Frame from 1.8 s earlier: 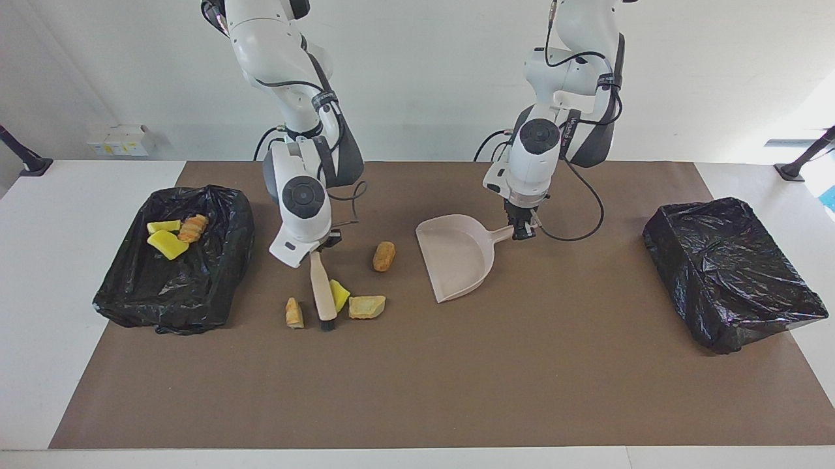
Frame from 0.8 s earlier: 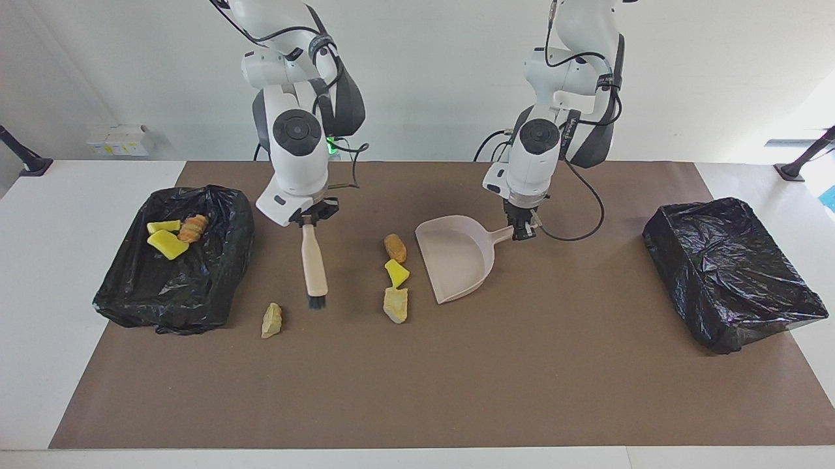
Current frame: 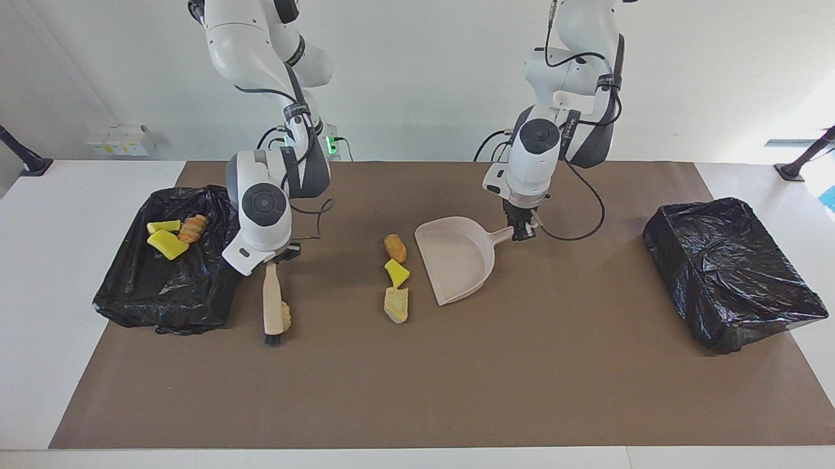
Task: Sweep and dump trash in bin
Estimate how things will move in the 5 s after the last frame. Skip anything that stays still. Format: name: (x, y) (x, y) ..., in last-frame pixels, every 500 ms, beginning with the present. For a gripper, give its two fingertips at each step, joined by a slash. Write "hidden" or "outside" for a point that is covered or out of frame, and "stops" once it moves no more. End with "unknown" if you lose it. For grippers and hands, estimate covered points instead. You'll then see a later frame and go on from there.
beige hand brush with black bristles: (273, 301) (368, 275) (428, 246) (397, 235) (377, 236) (402, 233) (422, 219) (391, 222) (371, 227) (404, 215) (428, 206)
pale pink dustpan: (458, 257) (458, 257) (458, 257) (458, 257) (455, 254) (452, 251) (450, 251) (457, 255) (490, 254) (563, 240) (644, 225)
brown oval bread roll: (394, 248) (394, 248) (404, 244) (404, 244) (405, 243) (417, 242) (438, 240) (448, 244) (480, 241) (550, 227) (628, 212)
bright yellow wedge: (397, 272) (399, 270) (446, 252) (447, 252) (443, 248) (447, 245) (459, 245) (470, 250) (503, 248) (576, 236) (656, 223)
larger pale bread chunk: (395, 305) (403, 304) (458, 277) (462, 280) (457, 276) (455, 270) (460, 267) (468, 271) (504, 271) (579, 258) (661, 243)
smaller pale bread chunk: (282, 317) (384, 288) (424, 273) (421, 275) (421, 275) (424, 274) (434, 271) (443, 276) (478, 276) (556, 263) (641, 249)
robot's left gripper: (511, 230)/(516, 240) (511, 230)/(516, 239) (510, 230)/(516, 239) (510, 231)/(515, 240) (510, 231)/(515, 240) (506, 230)/(510, 239) (505, 233)/(509, 242) (509, 238)/(513, 248) (550, 238)/(554, 249) (617, 231)/(622, 242) (704, 214)/(711, 225)
robot's right gripper: (267, 261)/(277, 261) (353, 241)/(362, 239) (410, 214)/(419, 210) (398, 190)/(408, 187) (352, 205)/(361, 205) (405, 206)/(414, 204) (419, 189)/(428, 187) (382, 187)/(391, 184) (357, 192)/(367, 190) (420, 172)/(429, 172) (422, 177)/(431, 177)

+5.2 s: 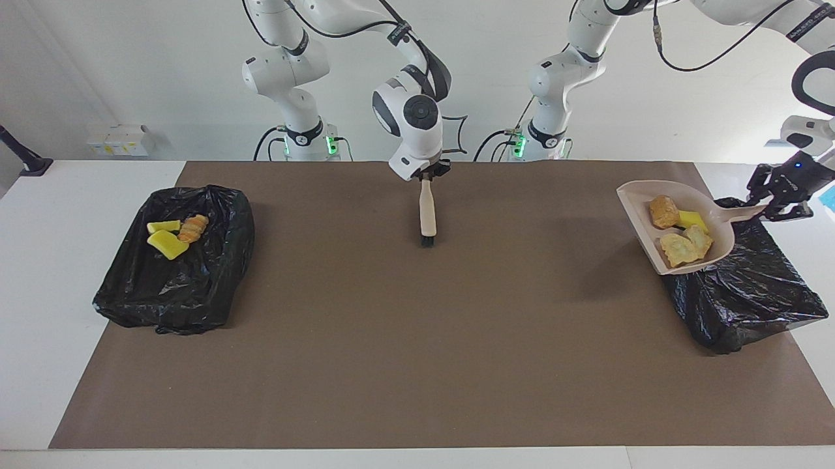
pale pink dustpan: (678, 225) (748, 222) (765, 248) (791, 239) (812, 231) (801, 230) (738, 244) (670, 269) (635, 292) (536, 306) (462, 315)
brown oval bread roll: (663, 212) (728, 208) (737, 240) (726, 248) stops
bright yellow wedge: (693, 221) (764, 214) (777, 238) (787, 237) (782, 250) hidden hidden (772, 263) stops
larger pale bread chunk: (697, 240) (768, 235) (777, 261) (757, 267) (748, 269) stops
smaller pale bread chunk: (677, 249) (740, 248) (754, 278) (750, 288) stops
robot's left gripper: (743, 210)/(751, 221) (832, 194)/outside outside outside outside outside (802, 180)/(814, 191) (714, 206)/(729, 213) (647, 221)/(662, 225) (541, 236)/(554, 238) (452, 256)/(464, 257)
robot's right gripper: (422, 179)/(430, 179) (421, 180)/(430, 179) (421, 182)/(429, 182) (408, 199)/(435, 199) (346, 238)/(384, 239) (252, 238)/(296, 239) (170, 169)/(218, 171) (158, 166)/(205, 169) (164, 166)/(211, 168) stops

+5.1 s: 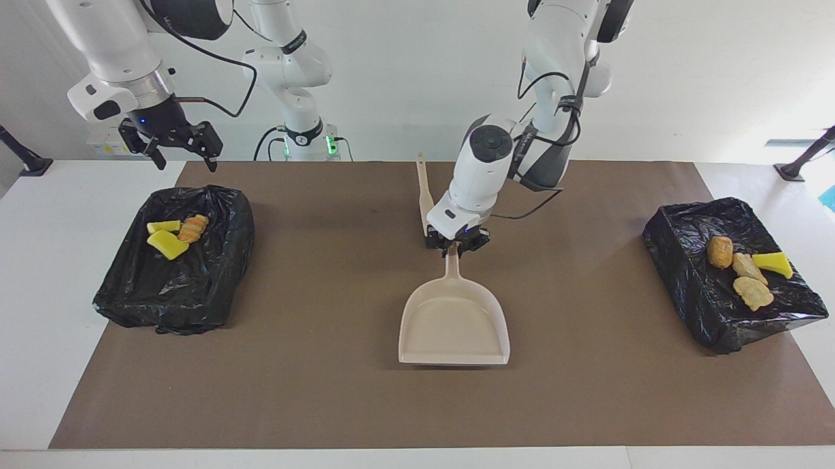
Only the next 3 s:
pale pink dustpan: (453, 317) (432, 314) stops
robot's left gripper: (444, 256)/(456, 257) (420, 261)/(440, 261) (460, 262)/(497, 258) (550, 260)/(590, 261) (604, 211)/(647, 218) (628, 177)/(673, 182) (625, 180)/(671, 186)

